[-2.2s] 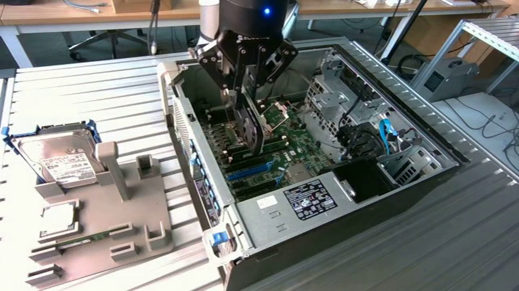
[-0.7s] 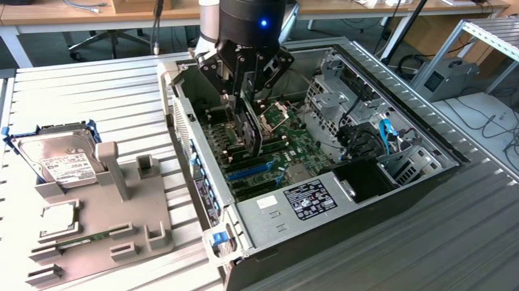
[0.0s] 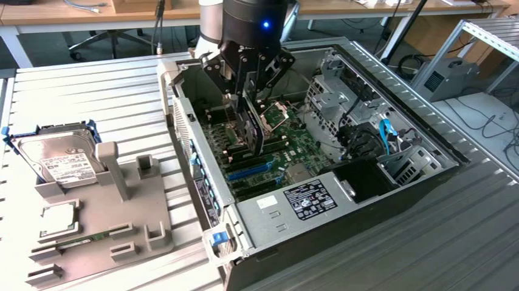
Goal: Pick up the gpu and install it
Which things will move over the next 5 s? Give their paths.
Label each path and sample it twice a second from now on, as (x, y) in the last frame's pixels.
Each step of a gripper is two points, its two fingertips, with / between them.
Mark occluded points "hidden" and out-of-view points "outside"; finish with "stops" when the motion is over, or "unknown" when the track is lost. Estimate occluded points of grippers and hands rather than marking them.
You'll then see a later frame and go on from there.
graphics card with black fan: (250, 123) (251, 123) (252, 122) (254, 122) (257, 121) (259, 120) (262, 120) (264, 119) (267, 119) (270, 118) (272, 118)
gripper: (250, 107)/(240, 108) (251, 106)/(242, 108) (253, 106)/(243, 108) (254, 106)/(245, 108) (257, 105)/(248, 107) (260, 105)/(251, 107) (263, 105)/(253, 106) (265, 105)/(256, 106) (268, 104)/(259, 106) (270, 104)/(261, 105) (272, 103)/(263, 105)

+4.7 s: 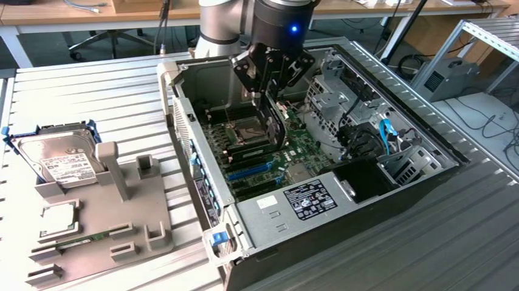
graphics card with black fan: (271, 118) (273, 117) (275, 117) (277, 116) (280, 116) (282, 115) (285, 115) (288, 114) stops
gripper: (271, 104)/(262, 105) (273, 103)/(264, 105) (275, 103)/(267, 104) (277, 103)/(268, 104) (280, 102)/(271, 104) (282, 102)/(274, 103) (285, 101)/(277, 103) (289, 101)/(280, 102) stops

